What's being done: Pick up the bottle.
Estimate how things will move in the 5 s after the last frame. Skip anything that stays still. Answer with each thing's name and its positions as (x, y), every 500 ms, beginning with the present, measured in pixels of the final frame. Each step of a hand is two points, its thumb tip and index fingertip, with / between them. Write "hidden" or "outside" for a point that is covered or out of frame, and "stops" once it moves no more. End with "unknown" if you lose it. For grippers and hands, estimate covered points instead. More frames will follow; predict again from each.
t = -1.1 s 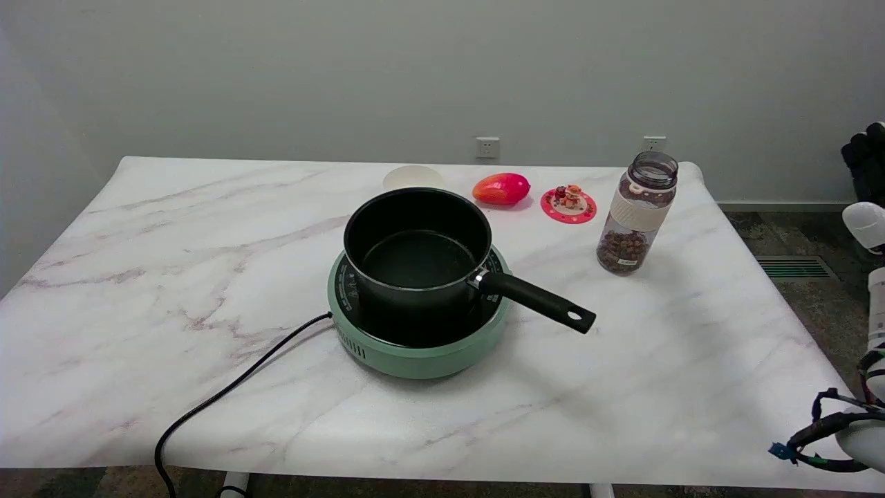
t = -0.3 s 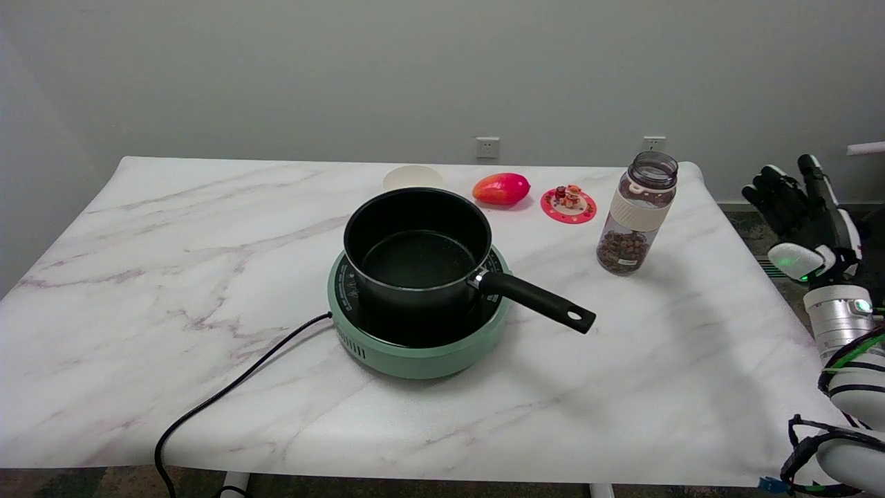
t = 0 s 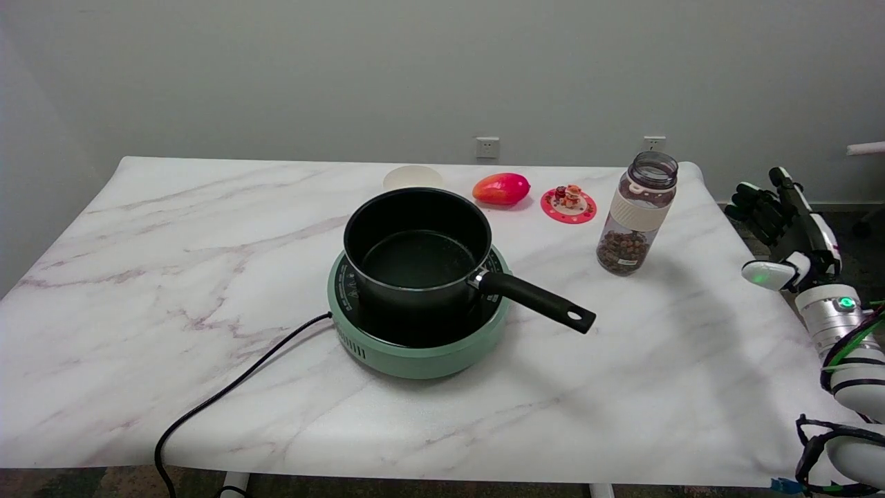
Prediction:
clear bottle with beige band: (636, 214) (636, 214) (636, 214) (636, 214) (636, 214) (636, 214) (635, 214) (635, 212) (639, 212) (647, 210) (658, 206)
right robot hand: (745, 271)/(774, 172) (735, 278)/(760, 175) (728, 273)/(741, 177) (708, 263)/(713, 172) (672, 256)/(675, 168) (643, 251)/(656, 170) (625, 249)/(637, 172) (609, 243)/(625, 173) (604, 236)/(622, 179) (613, 232)/(627, 186) (622, 227)/(637, 186)

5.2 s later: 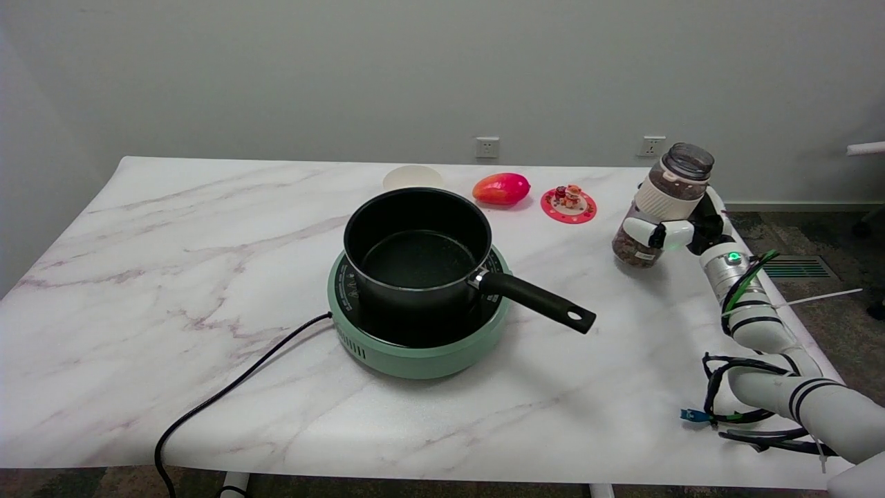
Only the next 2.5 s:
clear bottle with beige band: (662, 205) (666, 202) (665, 192) (653, 172) (615, 139) (582, 122)
right robot hand: (625, 225)/(640, 185) (626, 223)/(644, 181) (623, 217)/(642, 171) (611, 203)/(628, 152) (577, 178)/(587, 122) (548, 166)/(553, 105)

